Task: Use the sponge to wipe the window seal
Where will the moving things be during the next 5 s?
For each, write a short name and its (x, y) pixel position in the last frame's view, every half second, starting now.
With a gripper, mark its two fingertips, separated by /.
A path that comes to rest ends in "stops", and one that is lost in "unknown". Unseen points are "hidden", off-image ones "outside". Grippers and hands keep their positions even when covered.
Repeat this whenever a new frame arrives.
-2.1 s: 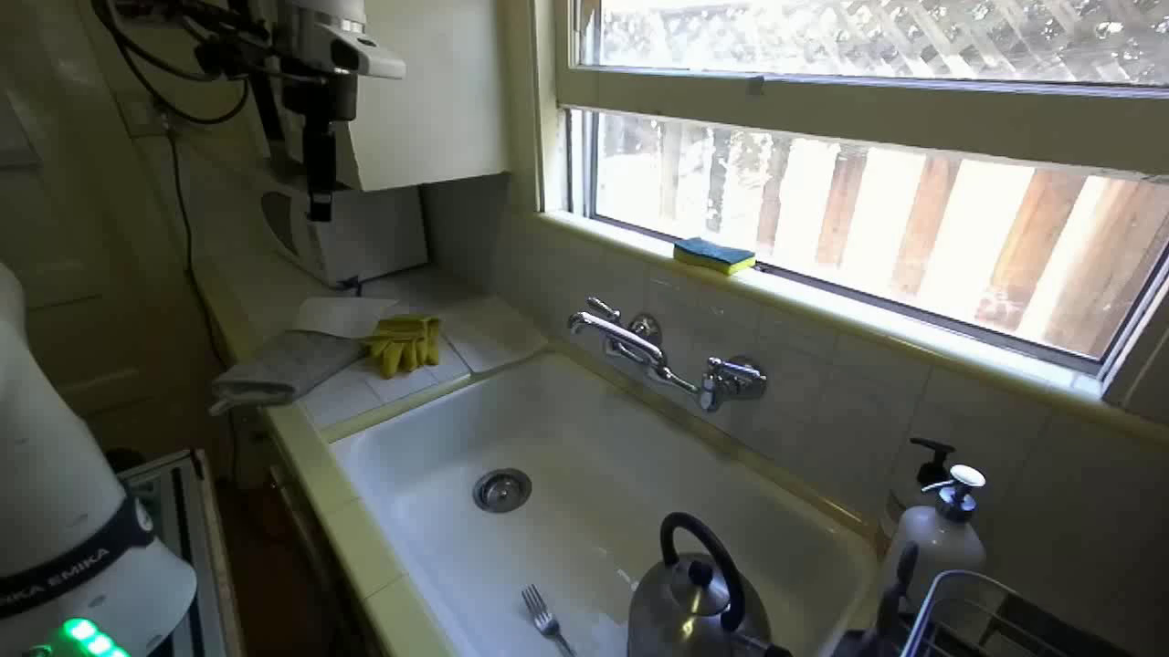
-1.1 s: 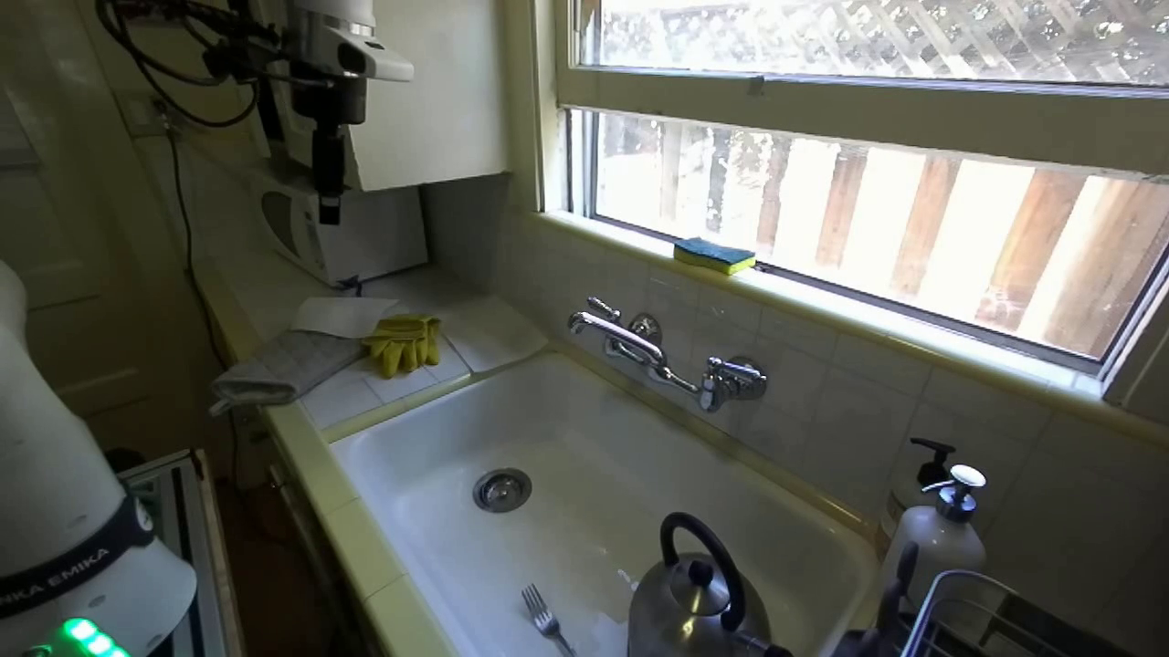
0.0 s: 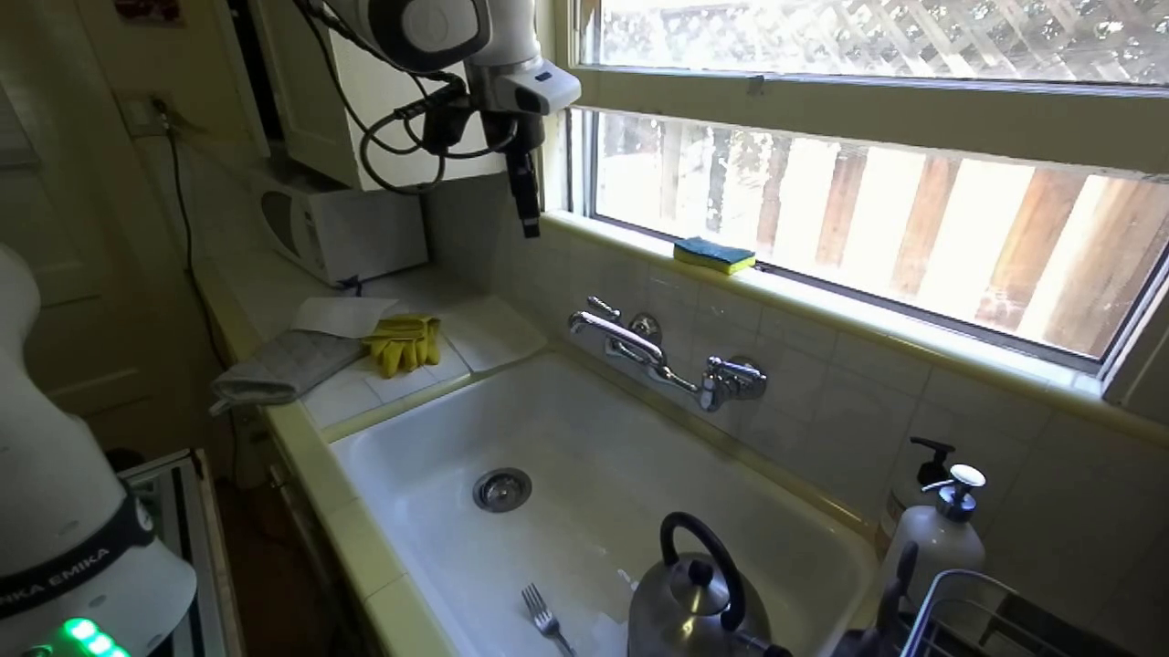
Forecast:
gripper: (534, 237)/(528, 206) (596, 239)/(583, 213) (617, 246)/(602, 221) (618, 245)/(603, 220) (661, 225)/(632, 205) (705, 219)/(666, 207) (711, 224)/(694, 219) (705, 235)/(705, 234) (710, 242)/(710, 241) (709, 250)/(709, 250) (714, 252)/(714, 252)

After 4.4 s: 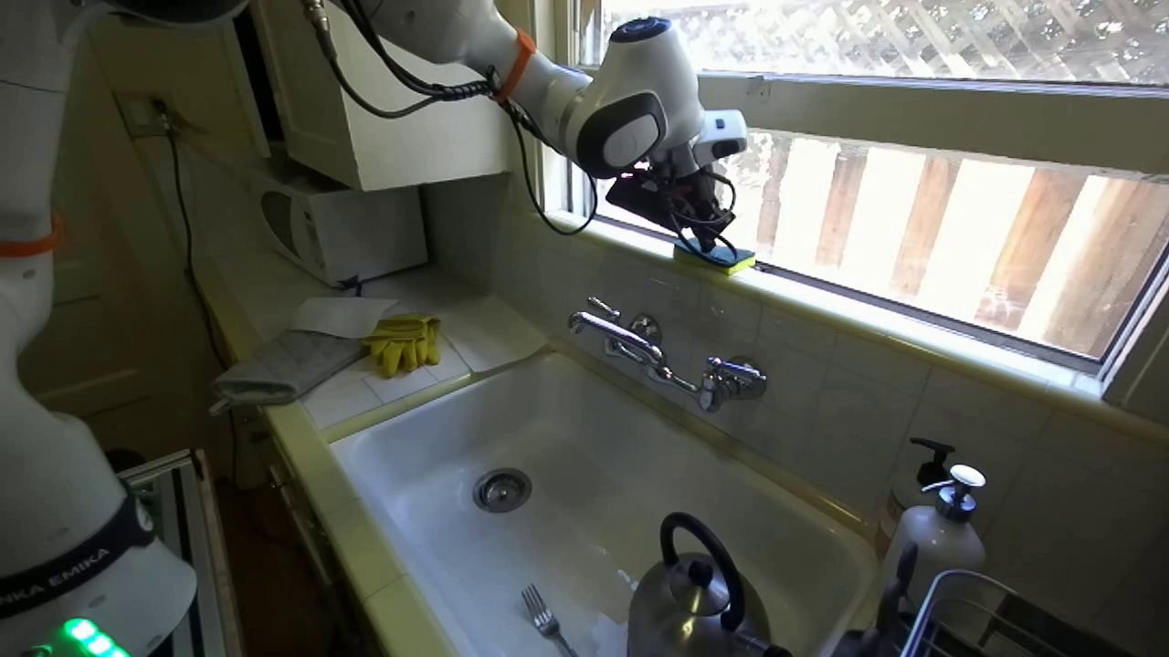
blue and yellow sponge: (714, 256) (724, 260) (734, 264) (749, 269) (758, 273) (748, 269) (724, 260) (705, 256) (683, 249) (662, 243) (645, 238)
gripper: (709, 249)/(709, 249) (712, 251)/(712, 251) (725, 257)/(724, 257) (744, 265)/(744, 265) (756, 272)/(756, 271) (746, 266)/(745, 266) (718, 257)/(717, 256) (700, 252)/(700, 252) (680, 246)/(680, 246) (657, 240)/(657, 240) (638, 235)/(638, 235)

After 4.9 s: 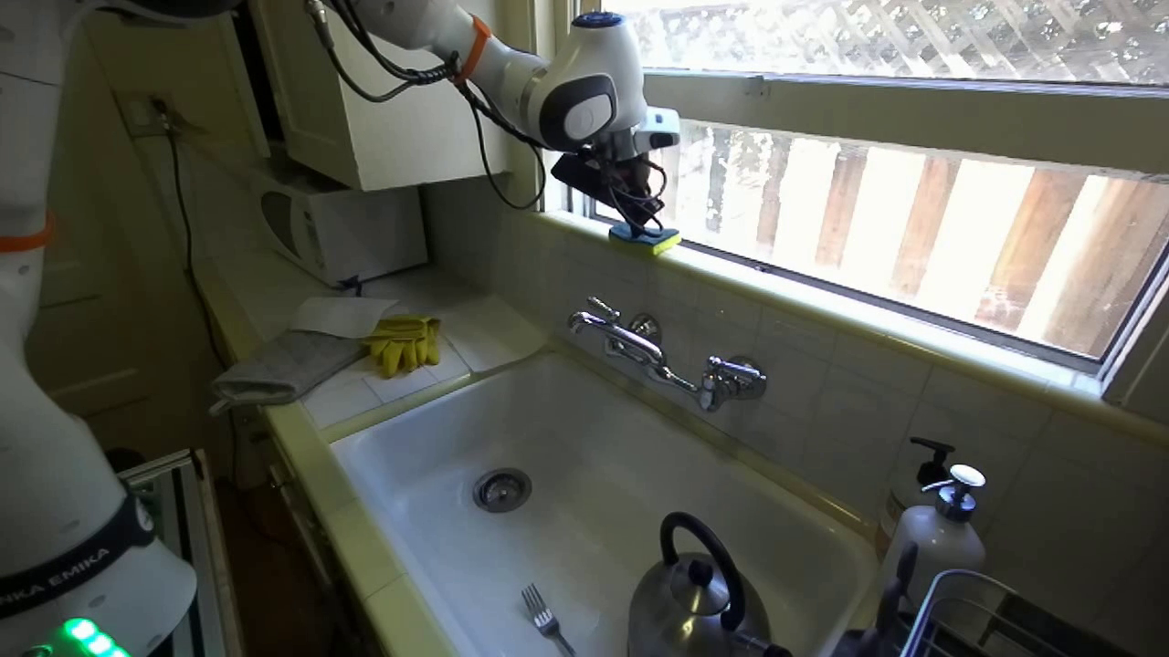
blue and yellow sponge: (643, 237) (660, 244) (677, 251) (694, 258) (721, 268) (744, 274) (750, 273) (760, 277) stops
gripper: (640, 235)/(639, 235) (637, 235)/(636, 235) (658, 243)/(658, 243) (688, 255)/(687, 254) (715, 267)/(715, 267) (737, 269)/(737, 269) (746, 268)/(746, 268) (758, 274)/(758, 273) (765, 275)/(765, 275) (765, 267)/(765, 267) (769, 258)/(762, 255)

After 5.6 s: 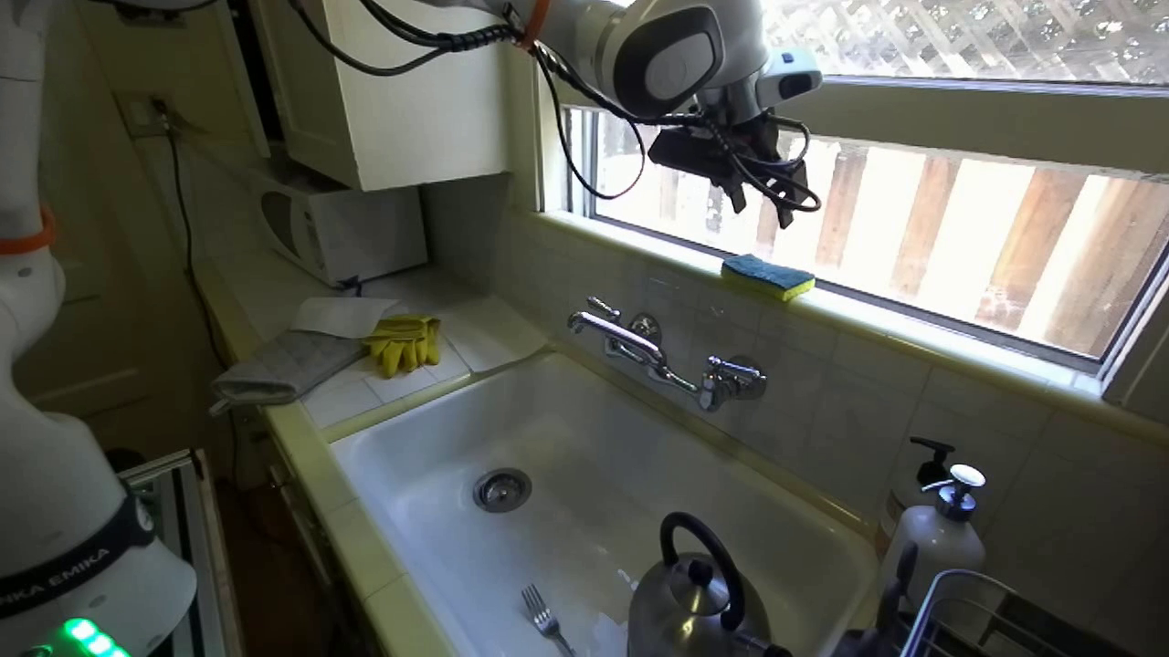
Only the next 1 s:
gripper: (786, 226)/(744, 213) (780, 211)/(726, 201) (770, 200)/(712, 195)

